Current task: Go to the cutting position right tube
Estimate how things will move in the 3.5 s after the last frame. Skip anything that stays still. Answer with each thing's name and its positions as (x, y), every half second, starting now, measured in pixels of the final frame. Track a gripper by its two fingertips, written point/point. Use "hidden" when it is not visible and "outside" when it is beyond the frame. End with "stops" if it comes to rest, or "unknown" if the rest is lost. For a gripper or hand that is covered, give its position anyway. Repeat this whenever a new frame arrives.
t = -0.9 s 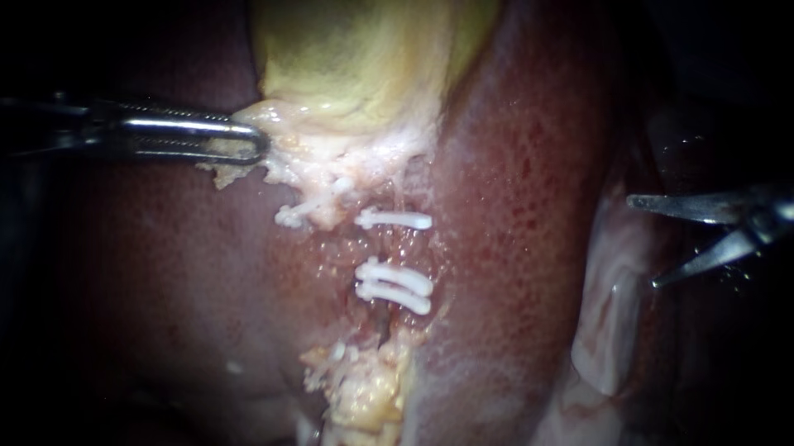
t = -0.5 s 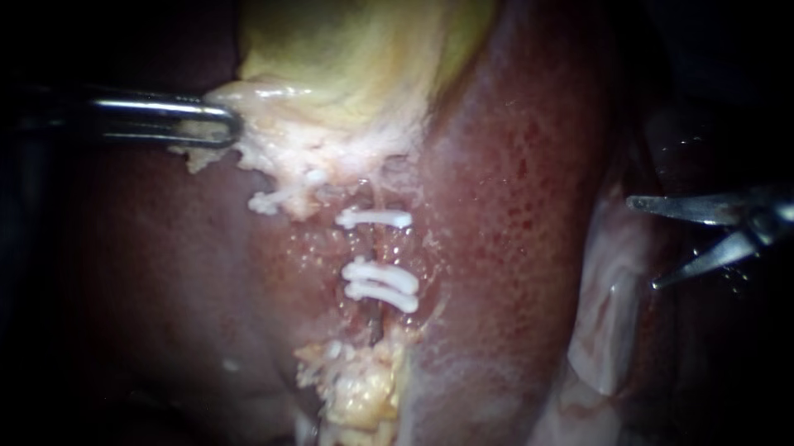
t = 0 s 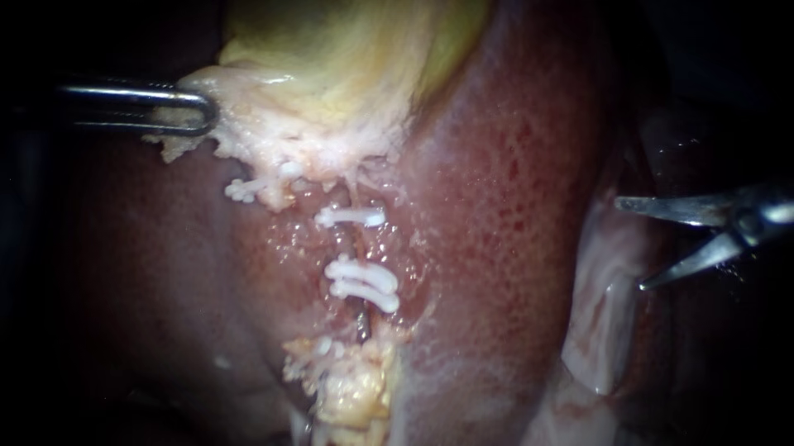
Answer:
right gripper: (615, 202)/(640, 286) (537, 212)/(545, 292) (463, 217)/(460, 289) (390, 223)/(376, 285) (375, 237)/(351, 287) (333, 245)/(339, 306) (304, 246)/(309, 308) (275, 248)/(279, 311)

